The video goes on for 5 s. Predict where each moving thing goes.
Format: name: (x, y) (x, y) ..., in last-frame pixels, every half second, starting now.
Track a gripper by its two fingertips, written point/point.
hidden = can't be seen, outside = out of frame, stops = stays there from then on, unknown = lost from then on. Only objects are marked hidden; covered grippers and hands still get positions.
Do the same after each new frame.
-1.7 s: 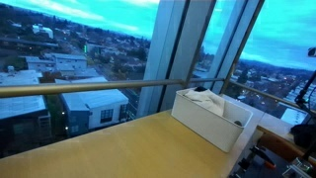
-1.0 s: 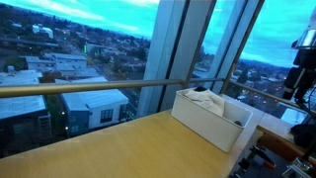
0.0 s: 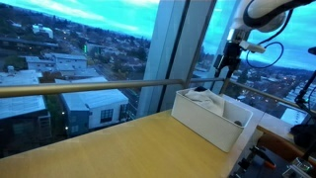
white plastic basket: (211, 119) (211, 119) (211, 119) (212, 120) (215, 125) stops
cream towel: (207, 102) (207, 102) (208, 104) (209, 105) (213, 108) (213, 95) (209, 66) (199, 50) (182, 73) (162, 135) (156, 155)
black garment: (203, 103) (203, 103) (204, 105) (204, 108) (206, 111) (206, 98) (198, 72) (180, 57) (157, 81) (139, 148) (131, 160)
purple patterned garment with straps: hidden hidden hidden hidden hidden (207, 110) (197, 99) (179, 97) (162, 134) (129, 168) (119, 167)
gripper: (228, 77)/(217, 77) (212, 89)/(201, 89) (207, 104)/(197, 105) (204, 116)/(196, 117) (207, 117)/(205, 118) (215, 95)/(213, 95) (211, 60)/(209, 60) (205, 15)/(203, 13) (184, 39)/(181, 38) (179, 77)/(172, 80) (202, 67)/(190, 70)

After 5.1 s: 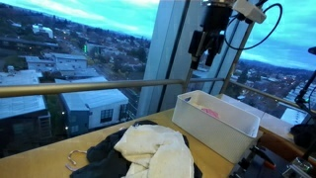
pink and orange garment: (209, 118) (209, 118) (210, 118) (210, 119) (210, 120) (209, 121) (209, 107) (207, 94) (188, 105) (168, 117) (161, 133)
peach cloth: (200, 111) (200, 111) (200, 112) (200, 113) (200, 114) (200, 115) (199, 98) (196, 82) (172, 79) (147, 75) (141, 94)
gripper: (207, 66)/(194, 69) (224, 75)/(213, 77) (221, 99)/(210, 100) (209, 120)/(199, 122) (204, 126)/(196, 128) (202, 124)/(199, 124) (203, 107)/(203, 107) (205, 81)/(205, 81) (197, 58)/(197, 58) (176, 61)/(176, 61) (169, 77)/(169, 77)

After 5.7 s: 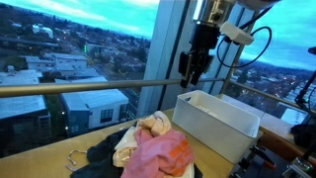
white cloth: (205, 115) (205, 115) (205, 115) (205, 115) hidden (202, 114) (200, 102) (191, 79) (180, 83) (177, 94) (185, 132)
red plush radish with green leaves: hidden hidden hidden hidden hidden (206, 113) (207, 100) (205, 75) (201, 76) (201, 88) (208, 140)
gripper: (192, 84)/(183, 86) (218, 87)/(206, 89) (221, 98)/(211, 100) (212, 111)/(201, 114) (206, 122)/(197, 125) (202, 125)/(198, 126) (204, 105)/(203, 105) (203, 76)/(203, 76) (196, 74)/(196, 75) (200, 77)/(192, 80) (216, 73)/(203, 76)

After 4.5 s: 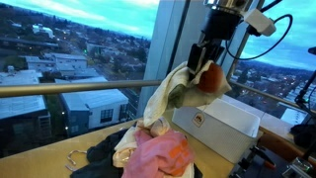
white cloth: (177, 91) (185, 131) (185, 138) stops
red plush radish with green leaves: (200, 84) (208, 140) (202, 144) stops
brown plush animal: hidden hidden hidden hidden hidden hidden hidden hidden hidden (208, 93) (189, 111)
small white sock: hidden hidden hidden hidden hidden hidden hidden hidden hidden (207, 78) (184, 93)
gripper: (199, 78)/(192, 81) (215, 73)/(202, 76) (229, 83)/(217, 86) (228, 104)/(217, 106) (220, 121)/(209, 123) (213, 130)/(202, 133) (208, 134)/(199, 137) (207, 132)/(204, 133) (208, 107)/(207, 107) (205, 76)/(203, 76) (186, 82)/(182, 83)

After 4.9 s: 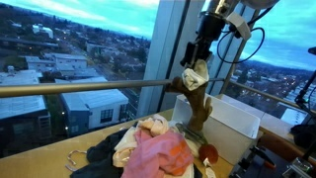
peach cloth: (145, 136) (142, 141) (142, 141) (142, 141) (142, 141) (142, 141) (142, 141) (142, 141) (142, 142) (142, 146) (142, 148)
brown plush animal: (195, 99) (172, 144) (171, 147) (171, 147) (171, 147) (171, 147) (171, 147) (171, 147) (171, 148) (173, 150) (175, 148)
small white sock: (195, 77) (152, 138) (149, 142) (149, 142) (149, 142) (149, 142) (149, 142) (149, 142) (149, 143) (150, 147) (153, 145)
gripper: (190, 75)/(188, 75) (185, 97)/(174, 101) (196, 96)/(182, 100) (198, 99)/(184, 104) (199, 99)/(185, 104) (197, 84)/(186, 87) (182, 95)/(171, 102) (166, 106)/(155, 117) (156, 118)/(143, 132) (158, 125)/(146, 140) (159, 137)/(151, 148)

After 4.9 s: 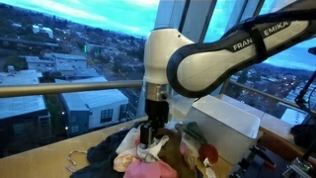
peach cloth: (142, 148) (143, 145) (144, 142) (145, 140) (145, 140) (145, 140) (145, 140) (145, 140) (145, 140) (145, 141) (143, 144)
brown plush animal: (174, 152) (177, 138) (179, 123) (187, 106) (204, 81) (214, 68) hidden hidden hidden hidden hidden
small white sock: (151, 150) (157, 130) (163, 110) (174, 89) (194, 67) (205, 55) hidden hidden hidden hidden hidden
gripper: (159, 134)/(149, 148) (158, 137)/(155, 141) (162, 123)/(162, 124) (180, 77)/(179, 77) (207, 47)/(206, 48) (213, 62)/(212, 62) (217, 69)/(213, 70) (210, 62)/(200, 64) (181, 79)/(167, 86) (163, 113)/(148, 125) (156, 133)/(142, 147)

